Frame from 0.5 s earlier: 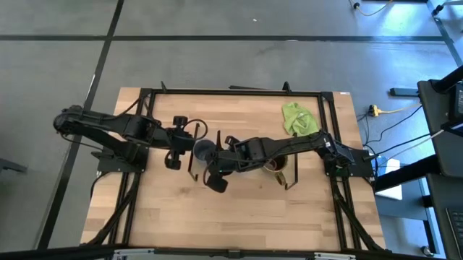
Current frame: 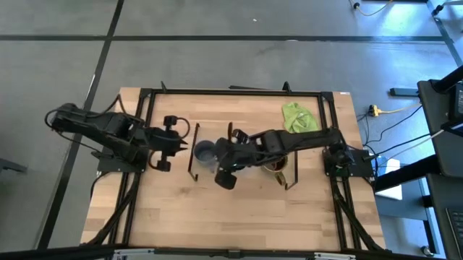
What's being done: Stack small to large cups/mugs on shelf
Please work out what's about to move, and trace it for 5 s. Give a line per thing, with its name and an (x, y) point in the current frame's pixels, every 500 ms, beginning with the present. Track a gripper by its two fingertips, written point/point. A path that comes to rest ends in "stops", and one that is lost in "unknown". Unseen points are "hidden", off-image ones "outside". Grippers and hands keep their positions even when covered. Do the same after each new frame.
robot's left gripper: (188, 145)/(188, 148) (181, 157)/(180, 161) (160, 161)/(159, 165) (116, 169)/(110, 173) (77, 161)/(71, 164) (101, 167)/(96, 170) (126, 174)/(123, 178) (167, 174)/(164, 178) (181, 164)/(179, 168) (187, 153)/(186, 156) (188, 156)/(188, 159)
robot's right gripper: (216, 162)/(218, 158) (250, 136)/(252, 131) (302, 139)/(305, 135) (295, 175)/(296, 170) (328, 181)/(326, 174) (334, 175)/(331, 170) (329, 170)/(326, 166) (314, 171)/(313, 166) (304, 160)/(304, 156) (302, 145)/(303, 141) (302, 141)/(304, 138)

